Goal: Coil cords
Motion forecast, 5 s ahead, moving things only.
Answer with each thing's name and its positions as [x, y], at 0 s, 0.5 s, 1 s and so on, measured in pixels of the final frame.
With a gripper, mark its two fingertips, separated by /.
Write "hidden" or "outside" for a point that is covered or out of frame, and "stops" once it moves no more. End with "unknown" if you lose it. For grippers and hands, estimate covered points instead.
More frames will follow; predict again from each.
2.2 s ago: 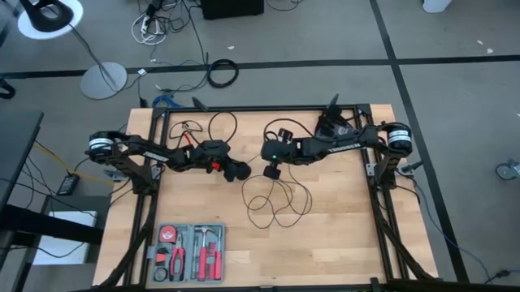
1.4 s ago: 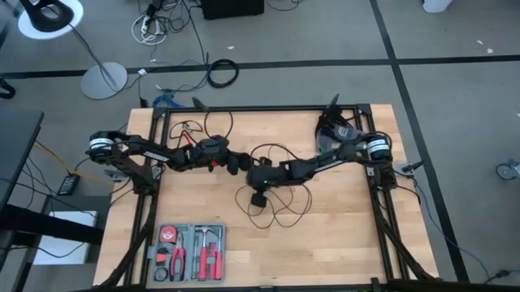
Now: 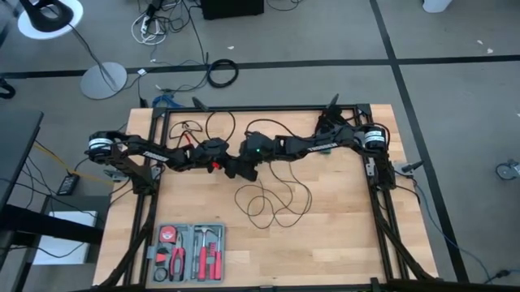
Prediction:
robot's left gripper: [240, 160]/[240, 160] [239, 157]/[239, 157] [235, 157]/[235, 157] [235, 158]/[235, 158] [237, 159]/[237, 159] [231, 158]/[231, 158] [229, 159]/[229, 159] [237, 160]/[237, 160] [239, 152]/[239, 152] [239, 150]/[239, 150] [233, 153]/[233, 153]
robot's right gripper: [239, 157]/[239, 157] [255, 162]/[255, 161] [258, 165]/[259, 162] [264, 161]/[264, 160] [263, 160]/[264, 158] [256, 162]/[256, 161] [257, 161]/[258, 160] [259, 159]/[259, 159] [250, 173]/[250, 173] [250, 171]/[250, 171] [253, 173]/[254, 171]

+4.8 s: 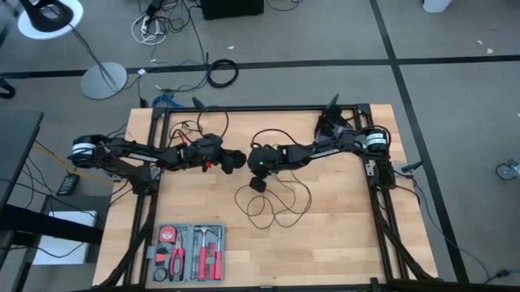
robot's right gripper: [252, 172]/[252, 171] [256, 170]/[257, 167] [256, 173]/[256, 172] [251, 172]/[251, 172] [237, 170]/[237, 170] [238, 153]/[238, 153] [257, 162]/[257, 160] [282, 166]/[283, 163] [276, 160]/[277, 158] [246, 161]/[248, 156] [244, 162]/[248, 152]

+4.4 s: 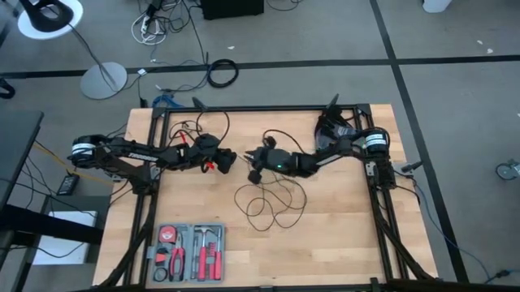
thin black cord with adapter: [264, 193] [265, 192] [266, 191] [266, 189] [266, 187] [266, 186] [265, 185] stops
robot's left gripper: [227, 151]/[227, 151] [229, 149]/[229, 149] [233, 147]/[233, 147] [234, 142]/[234, 142] [231, 135]/[231, 135] [233, 134]/[233, 134] [232, 138]/[232, 138] [229, 143]/[229, 143] [229, 145]/[229, 145] [228, 141]/[228, 141] [221, 138]/[221, 138]
robot's right gripper: [245, 156]/[247, 152] [243, 163]/[247, 152] [246, 157]/[248, 152] [252, 158]/[252, 158] [252, 161]/[252, 160] [235, 161]/[235, 161] [230, 153]/[230, 153] [234, 142]/[234, 142] [247, 143]/[248, 142] [253, 150]/[254, 146] [256, 153]/[257, 151]

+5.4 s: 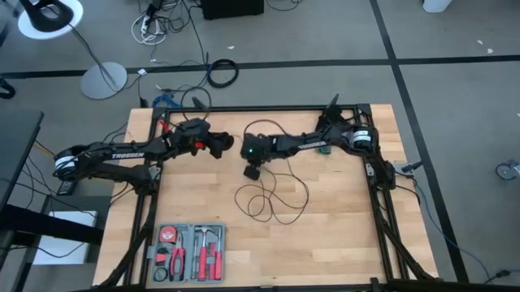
robot's left gripper: [224, 135]/[224, 135] [229, 135]/[229, 135] [226, 128]/[226, 128] [226, 132]/[226, 132] [229, 143]/[229, 143] [229, 146]/[229, 146] [228, 142]/[228, 142] [225, 144]/[225, 144] stops
robot's right gripper: [247, 160]/[247, 160] [246, 164]/[246, 164] [233, 174]/[233, 174] [219, 165]/[219, 165] [227, 161]/[227, 161] [225, 161]/[225, 161] [233, 160]/[233, 160] [252, 167]/[253, 162] [268, 172]/[269, 167] [274, 152]/[277, 147] [247, 144]/[251, 140]

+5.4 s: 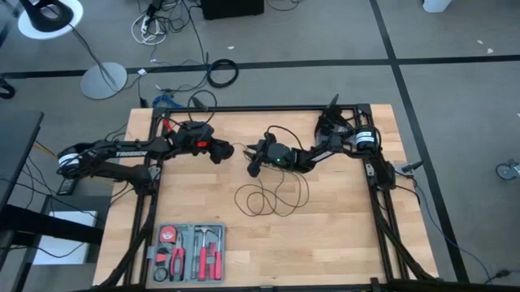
robot's left gripper: [226, 142]/[226, 142] [226, 142]/[226, 142] [231, 140]/[231, 140] [224, 138]/[224, 138] [222, 142]/[222, 142] [222, 148]/[222, 148] [220, 152]/[220, 152] stops
robot's right gripper: [244, 151]/[247, 146] [247, 152]/[249, 150] [236, 162]/[236, 162] [220, 167]/[220, 167] [215, 158]/[215, 158] [220, 149]/[220, 149] [234, 150]/[234, 149] [242, 160]/[244, 155] [252, 158]/[253, 154] [257, 150]/[258, 148] [270, 149]/[270, 148]

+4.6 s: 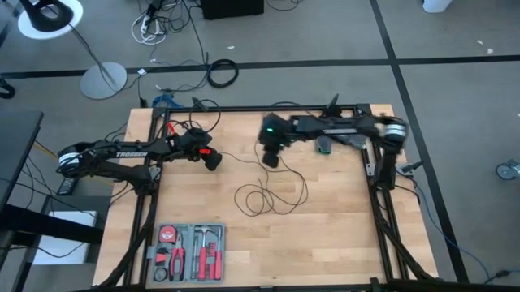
robot's left gripper: [216, 151]/[216, 151] [217, 150]/[217, 150] [217, 150]/[217, 150] [217, 150]/[217, 150] [220, 148]/[220, 148] [230, 146]/[230, 146] [230, 138]/[230, 138] [227, 147]/[227, 147] stops
robot's right gripper: [264, 150]/[265, 149] [265, 152]/[265, 152] [245, 163]/[246, 161] [246, 164]/[248, 158] [249, 163]/[249, 163] [246, 163]/[246, 163] [232, 164]/[232, 164] [231, 143]/[231, 143] [239, 153]/[239, 152] [239, 165]/[241, 159] [238, 164]/[240, 161]

